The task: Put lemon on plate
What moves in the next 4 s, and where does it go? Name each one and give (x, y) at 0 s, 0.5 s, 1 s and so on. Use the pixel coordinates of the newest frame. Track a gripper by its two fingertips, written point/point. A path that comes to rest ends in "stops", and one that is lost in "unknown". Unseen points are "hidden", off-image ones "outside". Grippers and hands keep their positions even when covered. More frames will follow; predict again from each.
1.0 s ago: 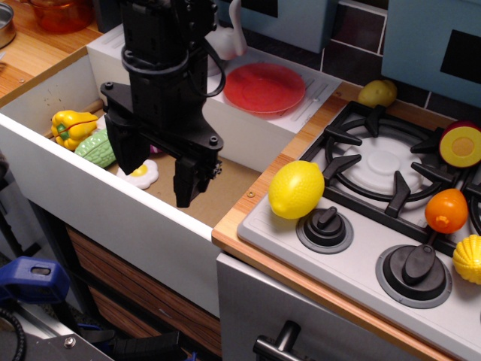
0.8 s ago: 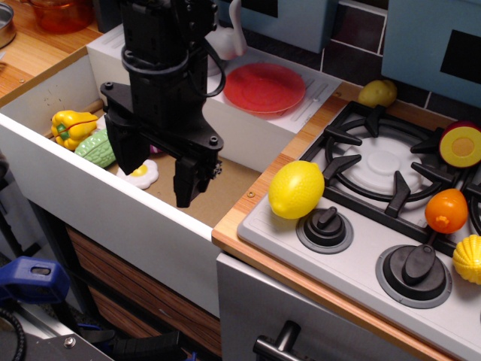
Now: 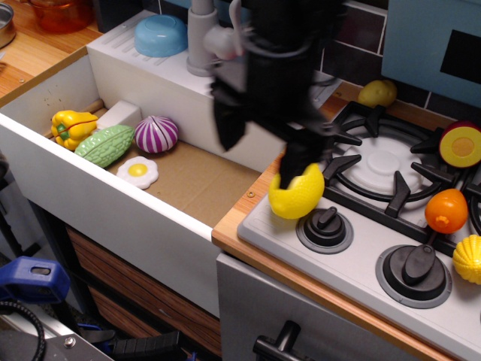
yellow lemon: (296, 190) (296, 190) (296, 190) (295, 189) (287, 184) (273, 146) (250, 83) (253, 62) (261, 71)
black robot gripper: (227, 150)/(284, 188) (254, 147)/(310, 181) (274, 162)/(328, 196) (267, 182)/(318, 214) (258, 192)/(304, 217) (245, 151)/(287, 179) (224, 84)/(259, 114) (234, 62)/(256, 93) (243, 70)/(262, 100)

